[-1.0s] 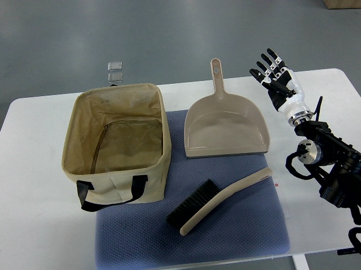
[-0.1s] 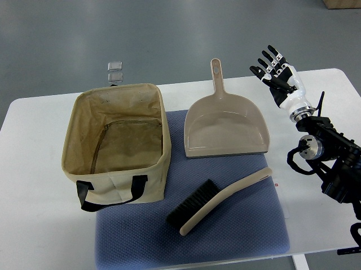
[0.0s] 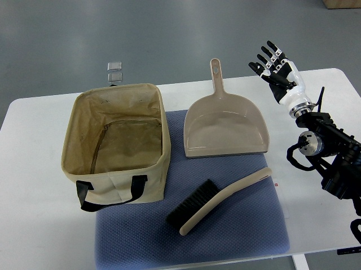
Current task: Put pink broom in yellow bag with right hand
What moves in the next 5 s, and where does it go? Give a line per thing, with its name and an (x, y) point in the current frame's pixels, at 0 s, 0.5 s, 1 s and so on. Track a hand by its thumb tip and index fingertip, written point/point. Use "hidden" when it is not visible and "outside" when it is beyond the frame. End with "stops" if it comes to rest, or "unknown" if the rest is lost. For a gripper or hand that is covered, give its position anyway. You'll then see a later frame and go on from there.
pink broom with black bristles: (213, 201) (213, 201) (213, 201) (213, 201) (213, 201) (213, 201) (213, 201) (213, 201) (212, 202) (217, 176) (225, 100)
white and black robot hand: (250, 64)/(269, 42) (251, 43)/(265, 9) (234, 73)/(226, 28) (248, 132)/(223, 99) (263, 192)/(221, 170) (256, 191)/(218, 170) (250, 193)/(218, 175) (245, 190)/(226, 182) (243, 185)/(229, 179) (250, 158)/(237, 152) (261, 87)/(249, 78)

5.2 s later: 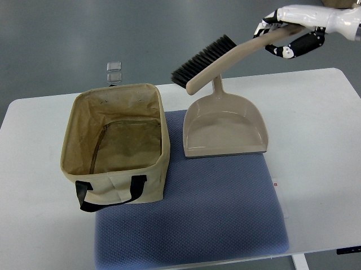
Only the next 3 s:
pink broom with black bristles: (228, 57) (133, 67) (130, 96) (127, 125) (129, 141) (131, 144) (131, 144)
white and black robot hand: (266, 48)/(254, 37) (172, 48)/(158, 39) (167, 76)/(148, 65) (161, 104)/(137, 91) (167, 97)/(149, 76) (214, 65)/(216, 42) (252, 54)/(262, 40)

